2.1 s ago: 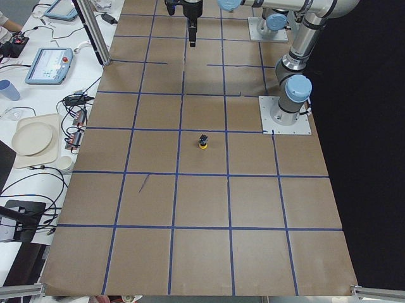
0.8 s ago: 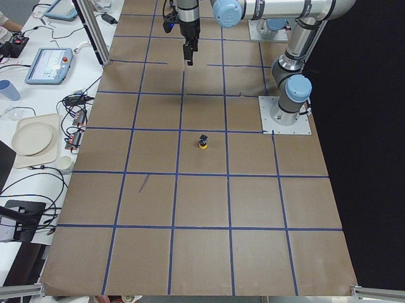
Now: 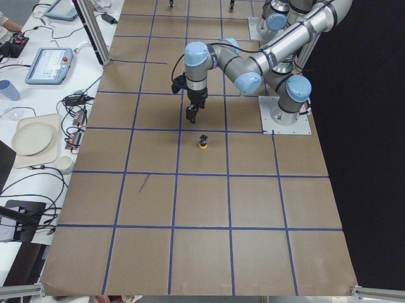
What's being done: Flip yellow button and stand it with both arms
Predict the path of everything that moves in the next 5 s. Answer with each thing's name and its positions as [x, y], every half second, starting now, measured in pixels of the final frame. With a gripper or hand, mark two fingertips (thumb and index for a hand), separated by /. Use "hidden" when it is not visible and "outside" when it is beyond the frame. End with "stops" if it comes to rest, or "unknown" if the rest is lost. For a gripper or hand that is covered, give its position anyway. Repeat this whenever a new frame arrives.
human hand: outside outside outside [36, 9]/[40, 7] [34, 10]/[37, 8] [37, 14]/[40, 13] [35, 20]/[38, 20] [27, 27]/[29, 27] [18, 34]/[21, 34] stops
robot's left gripper: [194, 122]/[202, 109] [202, 137]/[208, 123] [197, 147]/[204, 133] [199, 148]/[206, 134] [200, 147]/[206, 135] [202, 146]/[206, 137] [202, 142]/[205, 136] [204, 120]/[207, 114] [202, 81]/[204, 74] [204, 41]/[204, 33] [210, 14]/[209, 6]

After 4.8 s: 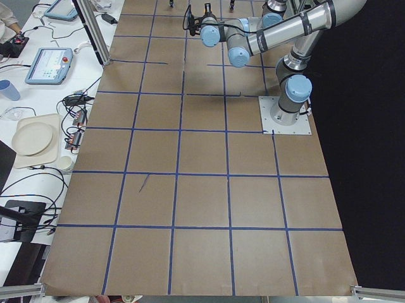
robot's left gripper: [208, 21]/[207, 13] [210, 7]/outside [209, 8]/outside [208, 6]/outside stops

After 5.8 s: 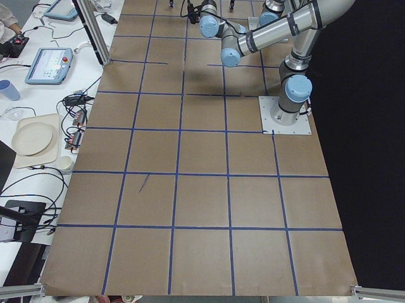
robot's left gripper: [209, 8]/outside [203, 13]/outside [194, 27]/[189, 9] [190, 44]/[185, 26] [191, 50]/[186, 33] [195, 43]/[192, 29] [196, 48]/[198, 36] [185, 49]/[189, 37] stops

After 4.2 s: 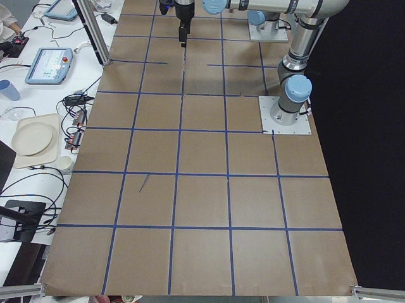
robot's right gripper: outside outside outside [195, 0]/outside [195, 1]/outside [196, 2]/[191, 0] [197, 2]/outside outside outside outside outside

